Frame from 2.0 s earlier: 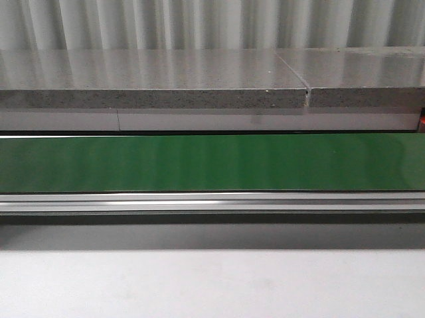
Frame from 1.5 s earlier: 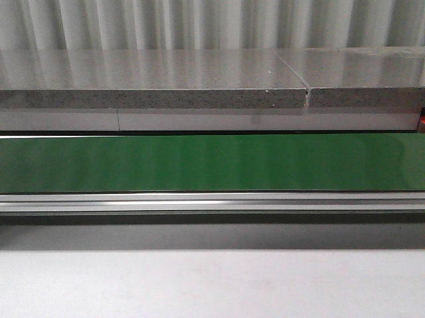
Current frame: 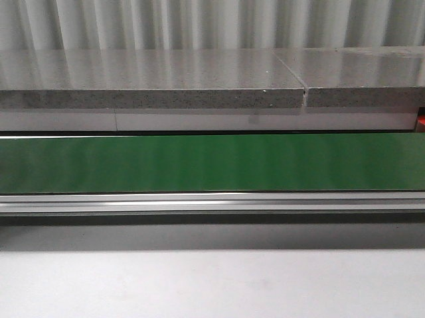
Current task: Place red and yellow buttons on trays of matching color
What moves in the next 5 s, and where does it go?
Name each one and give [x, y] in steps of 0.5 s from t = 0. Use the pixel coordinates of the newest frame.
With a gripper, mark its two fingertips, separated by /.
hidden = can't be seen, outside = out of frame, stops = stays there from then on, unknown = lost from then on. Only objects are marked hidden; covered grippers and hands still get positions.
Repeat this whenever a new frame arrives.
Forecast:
yellow push button: hidden hidden [3, 156] [10, 147] [26, 141] [50, 140] [76, 140] [101, 140] [126, 140] [153, 140] [175, 139]

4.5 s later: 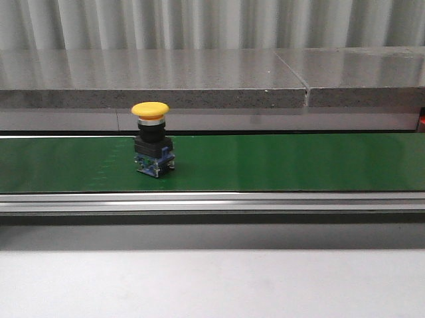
yellow push button: [153, 140] [175, 139] [200, 139] [225, 139] [250, 138] [275, 138] [300, 138] [327, 134] [348, 117] [369, 99] hidden
red push button: hidden hidden hidden hidden [14, 138] [37, 138] [60, 138] [87, 137] [111, 137] [135, 136] [159, 136]
black robot gripper: outside outside outside outside outside outside [371, 62]/[424, 61] [337, 78]/[387, 81] [342, 76]/[386, 79] [347, 75]/[385, 77] outside

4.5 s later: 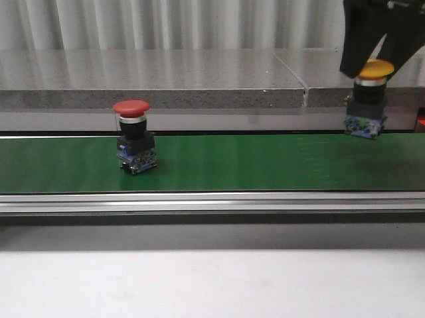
red push button: [135, 136] [159, 136] [183, 136] [208, 136] [233, 136] [259, 135] [285, 135] [311, 135] [338, 134] [362, 134] [387, 134]
black robot gripper: [347, 75]/[385, 77] outside outside outside outside outside outside outside outside outside [410, 132]/[424, 133]

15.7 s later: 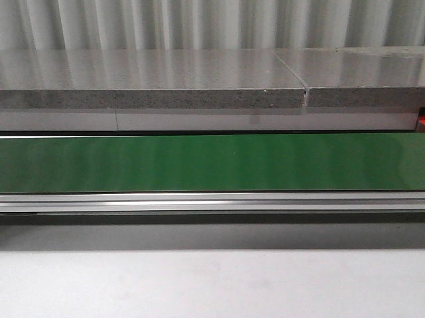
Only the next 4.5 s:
red push button: hidden hidden hidden [3, 156] [6, 149] [20, 143] [41, 143] [65, 142] [87, 142] [115, 142]

